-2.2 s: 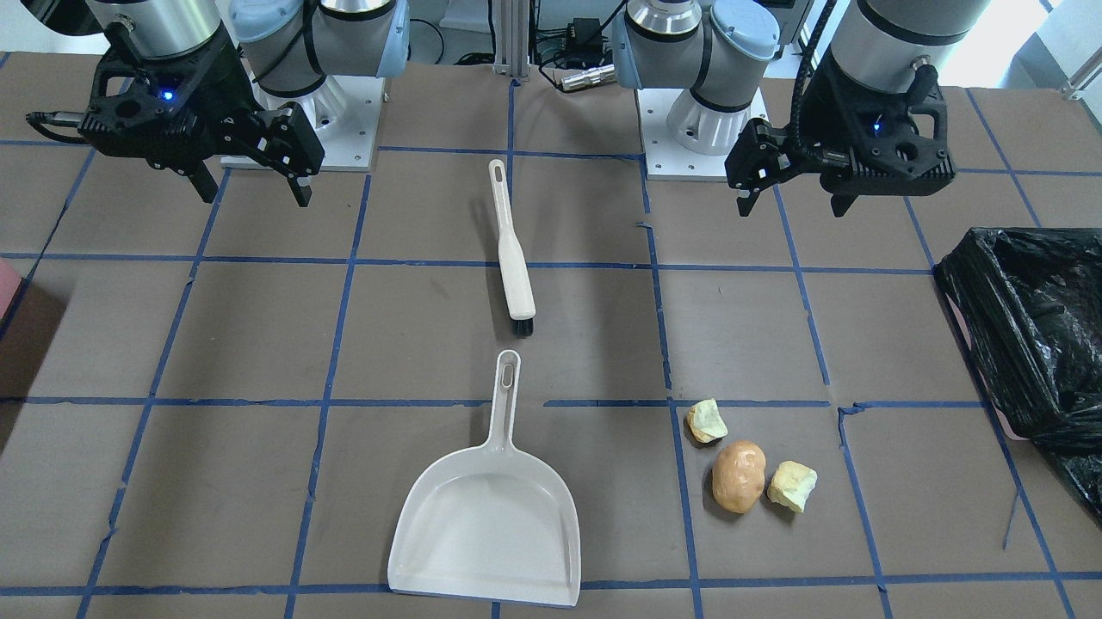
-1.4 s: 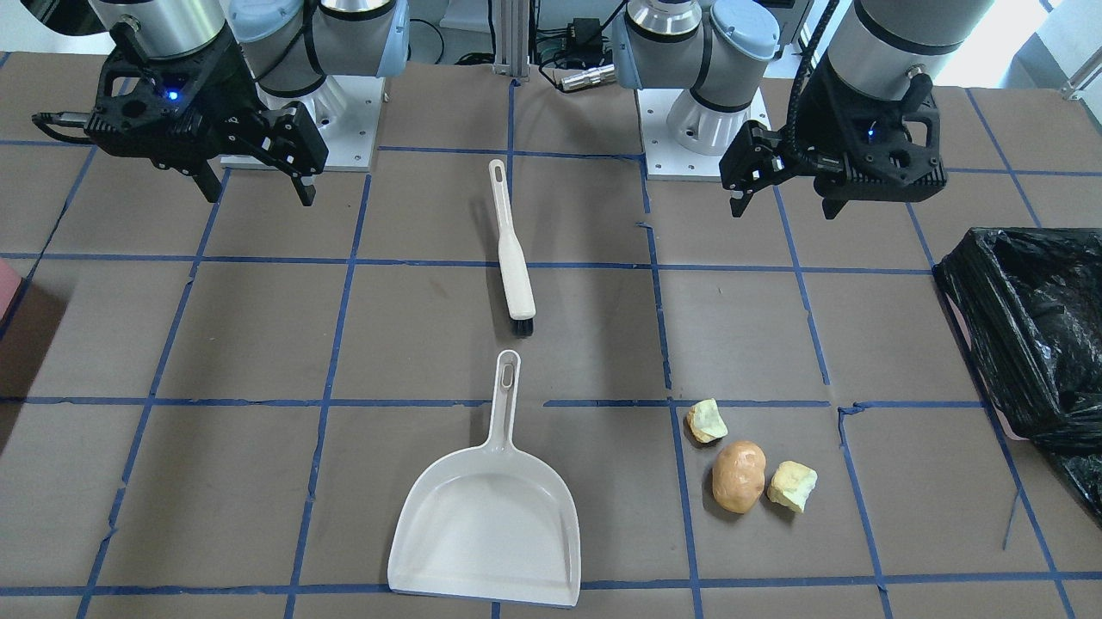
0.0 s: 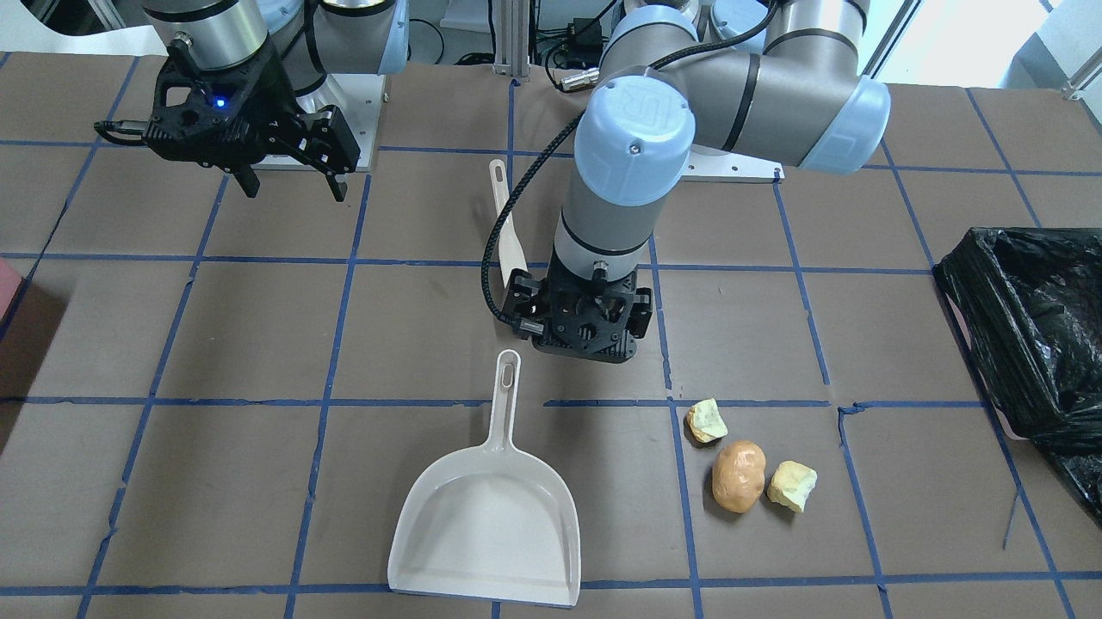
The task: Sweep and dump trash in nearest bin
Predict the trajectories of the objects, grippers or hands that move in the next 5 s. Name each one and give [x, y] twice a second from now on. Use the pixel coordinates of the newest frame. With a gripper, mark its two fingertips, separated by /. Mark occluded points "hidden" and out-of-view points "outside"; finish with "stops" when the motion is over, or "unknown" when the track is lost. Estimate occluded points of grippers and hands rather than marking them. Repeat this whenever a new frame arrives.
white plastic dustpan: [489, 509] [489, 509] [489, 509] [485, 509] [476, 508] [467, 507] [521, 507] [596, 507] [688, 492] [795, 462] [902, 432]
robot's left gripper: [603, 343]/[529, 332] [555, 369]/[485, 358] [538, 386]/[474, 373] [526, 387]/[469, 374] [521, 387]/[473, 376] [512, 386]/[481, 380] [516, 381]/[493, 376] [612, 375]/[588, 368] [770, 371]/[745, 359] [932, 353]/[907, 338] [1017, 343]/[996, 325]
robot's right gripper: [338, 197]/[257, 193] [309, 211]/[226, 209] [273, 216]/[187, 215] [271, 215]/[186, 214] [272, 214]/[187, 213] [276, 211]/[191, 210] [282, 209]/[197, 209] [284, 210]/[199, 211] [287, 208]/[202, 209] [328, 198]/[246, 197] [404, 193]/[327, 192]

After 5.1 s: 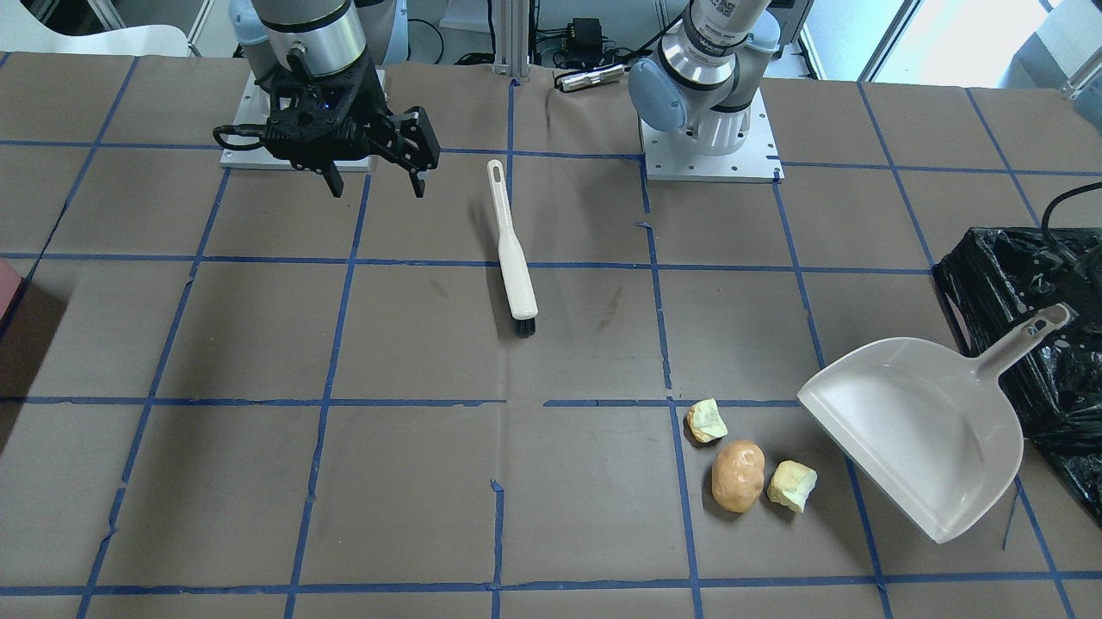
white plastic dustpan: [928, 425] [921, 424] [913, 423] [904, 425] [890, 433] [878, 441] [873, 450] [866, 452] [856, 445] [850, 443] [843, 441]
robot's left gripper: [1030, 346]/[1010, 327] [1053, 380]/[1038, 358] [1038, 404]/[1028, 383] [1033, 411]/[1023, 390] [1020, 427]/[1011, 405] [1011, 431]/[1001, 409] [1004, 434]/[993, 412] [989, 436]/[980, 414] [983, 435]/[975, 413] [967, 433]/[959, 411] [964, 433]/[956, 411]
robot's right gripper: [419, 194]/[343, 193] [479, 197]/[410, 195] [514, 207]/[452, 207] [524, 199]/[466, 200] [529, 192]/[473, 192] [530, 194]/[475, 195] [534, 198]/[480, 200] [530, 197]/[476, 199] [526, 200]/[479, 201] [513, 206]/[496, 207] [515, 208]/[499, 209]

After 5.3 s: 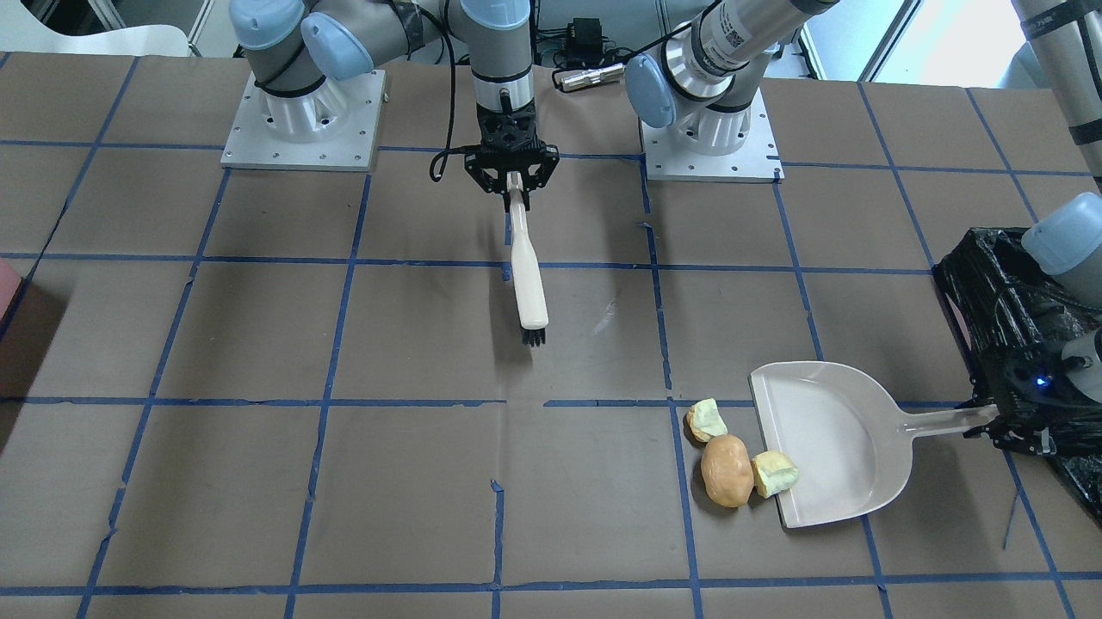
white hand brush with black bristles: [527, 265] [582, 326] [637, 387] [669, 415] [687, 414] [716, 406] [756, 399] [795, 393] [759, 395] [706, 398] [653, 399]
white plastic dustpan: [840, 440] [840, 440] [840, 440] [840, 440] [838, 439] [832, 439] [824, 439] [816, 440] [820, 442] [828, 444] [839, 443]
brown potato: [727, 471] [727, 471] [727, 471] [728, 471] [738, 468] [762, 470] [795, 476] [827, 482] [843, 484] [856, 485] [868, 487]
pale food chunk with orange crust: [706, 420] [706, 420] [706, 420] [706, 420] [711, 417] [734, 413] [769, 407] [804, 402] [813, 401] stops
pale yellow food chunk: [775, 473] [775, 473] [775, 473] [775, 473] [783, 465] [800, 458] [819, 452] [838, 446] [848, 445] [854, 444] [864, 441]
robot's left gripper: [964, 433]/[956, 411] [965, 433]/[957, 411] [965, 433]/[957, 411] [966, 433]/[958, 411] [963, 432]/[955, 410] [960, 431]/[953, 409] [959, 430]/[951, 408] [939, 434]/[931, 412] [925, 431]/[917, 409] [926, 429]/[917, 407] [952, 421]/[940, 400]
robot's right gripper: [525, 211]/[509, 212] [565, 254]/[548, 257] [625, 314]/[607, 316] [661, 341]/[644, 344] [668, 342]/[651, 345] [714, 330]/[697, 333] [774, 320]/[756, 323] [793, 311]/[774, 314] [758, 320]/[739, 322] [709, 323]/[690, 325] [649, 315]/[630, 316]

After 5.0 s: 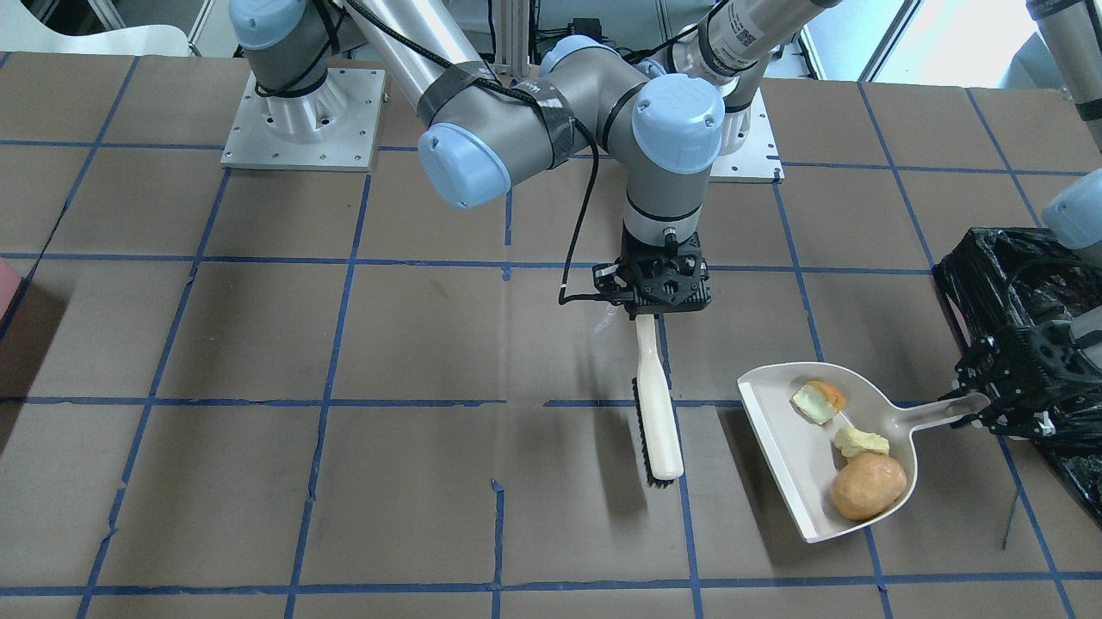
white hand brush with black bristles: [654, 401] [606, 359] [558, 318] [523, 289] [502, 271] [501, 272] stops
white plastic dustpan: [835, 445] [930, 390] [1025, 335] [1079, 290] [1096, 255] [1096, 253] [1092, 258] [1090, 261] hidden hidden hidden
brown potato: [868, 487] hidden hidden hidden hidden hidden hidden [1051, 365] stops
pale food chunk with orange crust: [818, 401] [906, 348] [995, 296] [1053, 255] [1082, 226] [1079, 236] [1070, 252] [1069, 264] [1083, 268] [1089, 287] [1083, 327]
pale yellow food chunk: [861, 444] [954, 384] [1046, 323] hidden hidden hidden hidden [1043, 317] [1027, 306] [1018, 299] [1018, 299]
robot's left gripper: [950, 422]/[939, 400] [1014, 368]/[998, 348] outside/[1085, 257] outside outside outside outside outside outside outside outside
robot's right gripper: [651, 315]/[632, 316] [606, 282]/[587, 283] [555, 237]/[537, 237] [522, 217]/[505, 217] [509, 207]/[493, 206] [515, 210]/[498, 210] [513, 213]/[497, 213] [509, 215]/[494, 214] [511, 215]/[495, 215] stops

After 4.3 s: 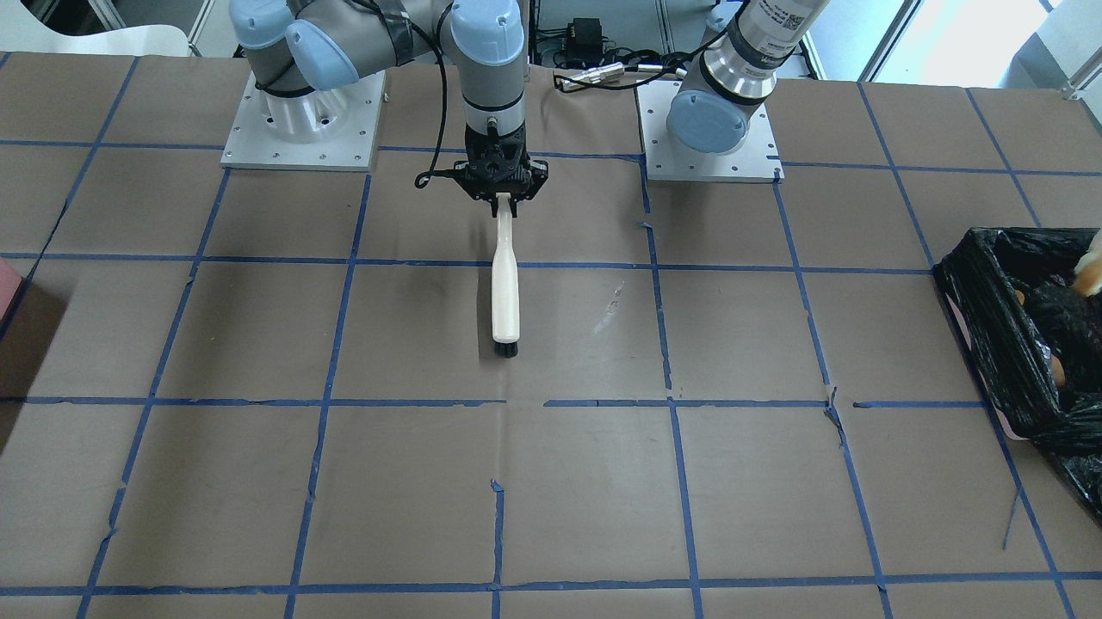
white plastic dustpan: hidden hidden [1099, 237] [1065, 296] [1022, 371] [979, 446] [907, 484] [825, 508] [739, 521] [655, 524] [571, 524]
pale food chunk with orange crust: [1092, 270] [1085, 310] [1079, 351] stops
robot's left gripper: outside outside outside outside outside outside/[1069, 309] [1013, 372]/[982, 355] [910, 383]/[879, 369] [799, 382]/[769, 372] [664, 392]/[637, 385] [584, 393]/[559, 386]
robot's right gripper: [512, 216]/[496, 215] [513, 216]/[495, 215] [526, 213]/[481, 213] [529, 225]/[474, 225] [510, 246]/[446, 245] [444, 267]/[373, 264] [394, 267]/[318, 266] [387, 269]/[311, 267] [387, 273]/[311, 270] [376, 269]/[298, 265] [375, 267]/[297, 263]

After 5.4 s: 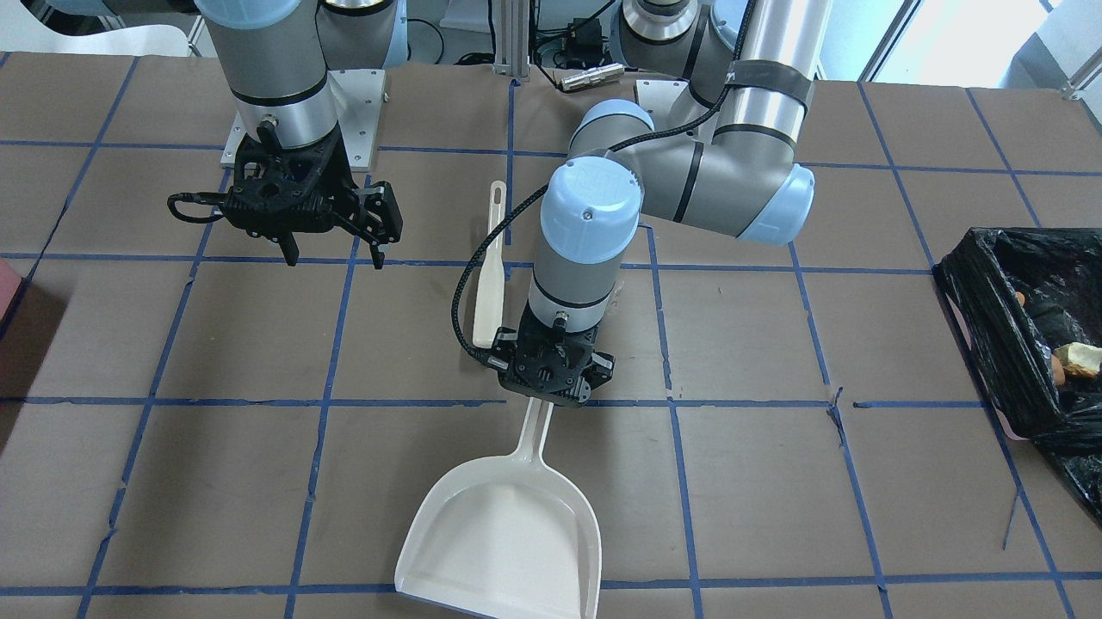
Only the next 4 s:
white plastic dustpan: [504, 524] [492, 507] [480, 490] [476, 490] stops
robot's left gripper: [554, 396]/[530, 389] [523, 384]/[500, 378] [521, 372]/[486, 364] [569, 379]/[500, 369] [672, 363]/[598, 355] [761, 291]/[680, 287] [806, 246]/[719, 245] [825, 229]/[737, 231] [822, 231]/[734, 232]
robot's right gripper: [376, 265]/[297, 261] [377, 258]/[297, 255] [368, 256]/[288, 252] [343, 253]/[260, 250] [322, 247]/[235, 243] stops

